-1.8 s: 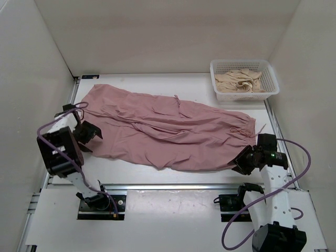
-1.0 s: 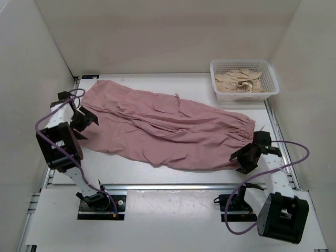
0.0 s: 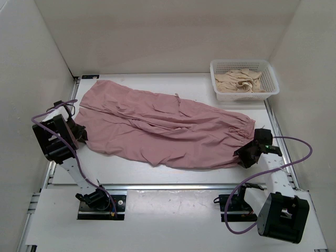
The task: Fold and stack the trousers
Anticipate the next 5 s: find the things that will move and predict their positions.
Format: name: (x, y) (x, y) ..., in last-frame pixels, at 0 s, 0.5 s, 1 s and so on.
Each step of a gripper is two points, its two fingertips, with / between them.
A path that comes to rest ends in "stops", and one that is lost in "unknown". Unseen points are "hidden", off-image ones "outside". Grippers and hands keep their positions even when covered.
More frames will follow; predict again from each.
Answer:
pink trousers: (162, 128) (162, 128) (161, 128) (156, 120) (159, 120) (163, 133) (173, 130) (183, 130) (181, 128) (184, 128) (189, 128)
robot's left gripper: (85, 143)/(86, 142) (79, 134)/(79, 134) (76, 129)/(76, 129) (77, 128)/(77, 128) (70, 105)/(70, 105) (69, 122)/(69, 122) (87, 90)/(87, 90) (102, 79)/(102, 79) (99, 80)/(99, 80) (99, 82)/(99, 82) (97, 76)/(110, 68)
robot's right gripper: (235, 156)/(239, 162) (240, 158)/(240, 158) (233, 157)/(239, 165) (239, 157)/(239, 157) (258, 134)/(258, 134) (267, 153)/(267, 153) (261, 147)/(261, 147) (261, 140)/(261, 140) (265, 137)/(265, 137) (266, 137)/(266, 137) (271, 130)/(276, 135)

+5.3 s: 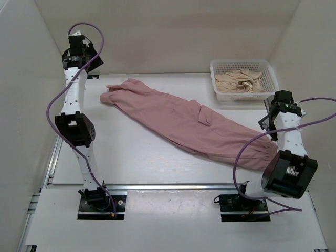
pink trousers: (190, 128) (190, 127) (190, 127) (191, 127) (187, 128) (170, 129) (160, 130) (165, 121) (170, 107) (172, 110) (175, 133)
robot's left gripper: (94, 67)/(102, 63) (108, 111)/(119, 105) (112, 106)/(121, 101) (118, 100)/(122, 97) (115, 102)/(115, 102) (82, 107)/(82, 107) (83, 111)/(83, 111) (83, 110)/(83, 110) (73, 62)/(73, 62) (82, 126)/(93, 114) (76, 113)/(87, 102)
robot's right gripper: (265, 129)/(273, 139) (249, 144)/(258, 155) (249, 144)/(258, 155) (249, 144)/(259, 155) (249, 144)/(259, 155) (239, 151)/(247, 162) (235, 138)/(244, 148) (240, 145)/(240, 145) (268, 89)/(268, 89) (258, 143)/(264, 154) (256, 124)/(263, 134)

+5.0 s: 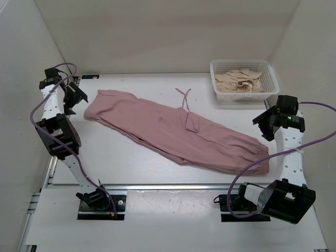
pink trousers: (175, 133) (176, 133) (171, 133) (164, 133) (164, 134) stops
robot's left gripper: (76, 113)/(87, 102) (88, 123)/(98, 113) (89, 112)/(89, 112) (72, 90)/(72, 90) (115, 115)/(128, 113) (125, 106)/(126, 106) (134, 121)/(147, 123) (131, 124)/(142, 125) (127, 111)/(127, 111) (129, 101)/(129, 101) (140, 120)/(146, 121)
robot's right gripper: (256, 124)/(263, 134) (253, 124)/(261, 134) (251, 125)/(260, 134) (250, 125)/(259, 135) (249, 129)/(258, 139) (247, 130)/(256, 140) stops

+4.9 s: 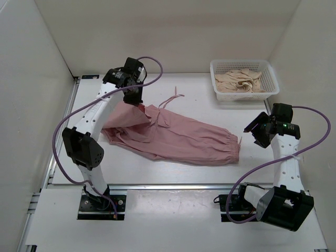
robot's left gripper: (138, 105)/(138, 105) (146, 118)/(153, 119) (139, 114)/(152, 114) (139, 111)/(144, 111) (147, 100)/(147, 100) (153, 113)/(165, 115) (144, 111)/(159, 113) (147, 126)/(160, 131) (142, 127)/(155, 131) (146, 129)/(146, 129) (141, 120)/(153, 124)

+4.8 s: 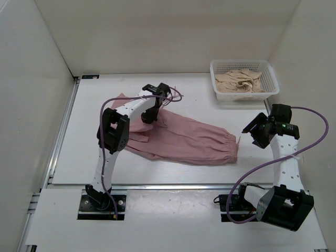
pink trousers: (167, 134) (165, 134) (163, 134) (162, 133) (161, 133) (161, 133) (161, 133) (160, 133) (162, 134) stops
robot's left gripper: (145, 124)/(145, 124) (142, 126)/(156, 130) (143, 130)/(154, 135) (140, 130)/(150, 134) (137, 127)/(150, 130) (137, 127)/(147, 129) (137, 127)/(145, 129) (140, 128)/(140, 128) (137, 111)/(137, 111) (149, 119)/(149, 119) (152, 126)/(166, 129)

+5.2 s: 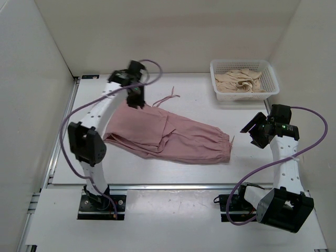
pink trousers: (162, 135) (162, 135) (160, 136) (159, 136) (159, 136) (159, 136) (158, 137) (151, 133) (142, 129) (142, 134) (146, 141)
robot's left gripper: (137, 108)/(142, 108) (114, 128)/(118, 125) (110, 139)/(114, 137) (109, 113)/(111, 112) (117, 123)/(120, 121) (102, 117)/(116, 111) (103, 136)/(114, 131) (106, 129)/(107, 129) (113, 96)/(114, 96) (140, 114)/(143, 113) (147, 116)/(166, 112)
robot's right gripper: (242, 131)/(252, 141) (242, 131)/(252, 141) (242, 131)/(252, 141) (242, 131)/(252, 141) (242, 132)/(252, 141) (241, 131)/(251, 141) (241, 131)/(251, 141) (241, 131)/(251, 140) (241, 130)/(251, 139) (240, 131)/(250, 140) (225, 132)/(235, 138)

